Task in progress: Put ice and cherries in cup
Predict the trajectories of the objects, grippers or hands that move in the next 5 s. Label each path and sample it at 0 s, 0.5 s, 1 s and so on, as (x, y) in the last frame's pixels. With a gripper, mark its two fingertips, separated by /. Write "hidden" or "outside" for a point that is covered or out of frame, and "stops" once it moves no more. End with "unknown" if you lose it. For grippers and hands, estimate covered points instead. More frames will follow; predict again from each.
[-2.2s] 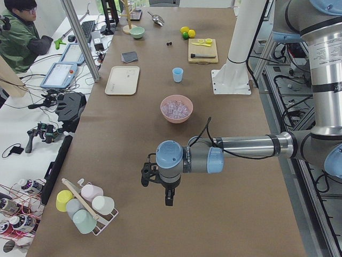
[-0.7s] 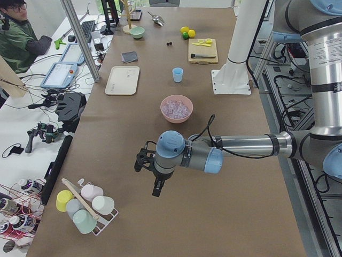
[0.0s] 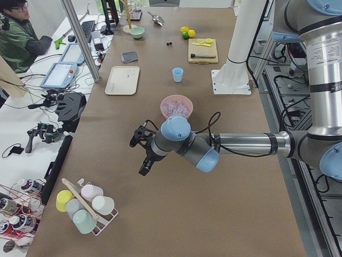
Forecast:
robot's left gripper: (142, 171)/(151, 154) (145, 163)/(155, 148) (151, 143)/(159, 129) (162, 115)/(166, 103) (169, 100)/(172, 89) (175, 104)/(179, 94) (177, 109)/(181, 100) (177, 110)/(181, 101) (179, 111)/(183, 102) stops

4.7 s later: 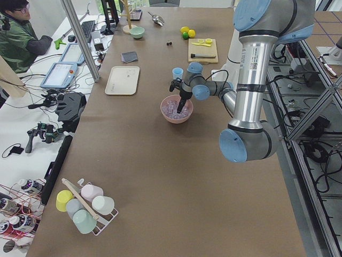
clear ice cube: (178, 109) (178, 109) (178, 109) (178, 108) (178, 108) (178, 108) (177, 105) (176, 102) (173, 94) (174, 83) (175, 73)
robot's left gripper: (179, 113)/(182, 104) (178, 111)/(182, 102) (178, 109)/(182, 100) (178, 110)/(182, 102) (178, 110)/(181, 105) (179, 109)/(180, 106) (178, 108)/(180, 105) (177, 105)/(179, 102) (172, 93)/(174, 90) (171, 77)/(171, 74) (173, 70)/(173, 66)

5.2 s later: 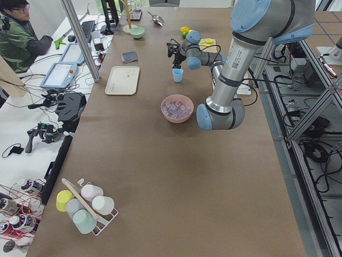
robot's left gripper: (174, 68)/(174, 65) (177, 70)/(177, 63) (178, 73)/(178, 62) (177, 82)/(179, 73) (172, 94)/(176, 87) (171, 100)/(177, 94) (170, 107)/(176, 100) (171, 109)/(176, 104) (171, 110)/(175, 105) stops

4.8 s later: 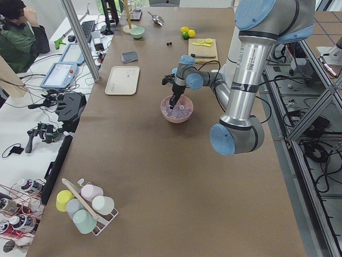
clear ice cube: (171, 108) (171, 106) (172, 97) (173, 86) (175, 79) (178, 72) (179, 68) (178, 69) hidden hidden hidden
robot's left gripper: (172, 109)/(174, 106) (172, 107)/(174, 105) (172, 101)/(174, 98) (173, 87)/(174, 84) (174, 77)/(174, 73) (177, 69)/(177, 65) (179, 68)/(179, 64) (178, 69)/(178, 61) (180, 77)/(181, 68) (177, 93)/(180, 84) (171, 100)/(174, 92)

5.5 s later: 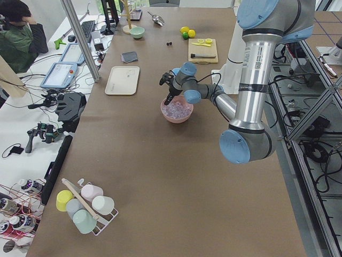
clear ice cube: (166, 107) (166, 107) (166, 107) (166, 107) (167, 106) (167, 102) (168, 96) (169, 90) (172, 78) hidden hidden
robot's left gripper: (166, 105)/(169, 99) (165, 106)/(169, 101) (166, 107)/(169, 102) (166, 106)/(169, 102) (166, 106)/(169, 103) (167, 105)/(169, 103) (169, 101)/(171, 99) (168, 88)/(169, 85) (170, 75)/(171, 72) (176, 69)/(176, 66) (178, 69)/(178, 66)

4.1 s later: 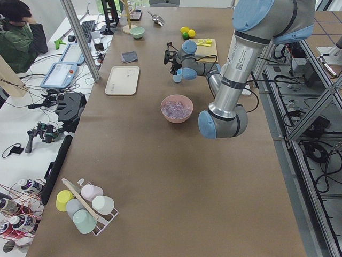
robot's left gripper: (172, 73)/(172, 70) (177, 69)/(177, 66) (178, 70)/(179, 66) (179, 73)/(179, 63) (178, 84)/(180, 73) (170, 105)/(175, 96) (162, 156)/(171, 143) (170, 197)/(176, 177) (179, 199)/(183, 177) stops
robot's right gripper: (167, 3)/outside (167, 3)/outside (167, 3)/outside (167, 3)/outside (167, 3)/outside (166, 6)/(164, 2) (165, 9)/(164, 5) (164, 13)/(163, 9) (162, 26)/(160, 21) (165, 36)/(163, 30) (167, 41)/(166, 35)

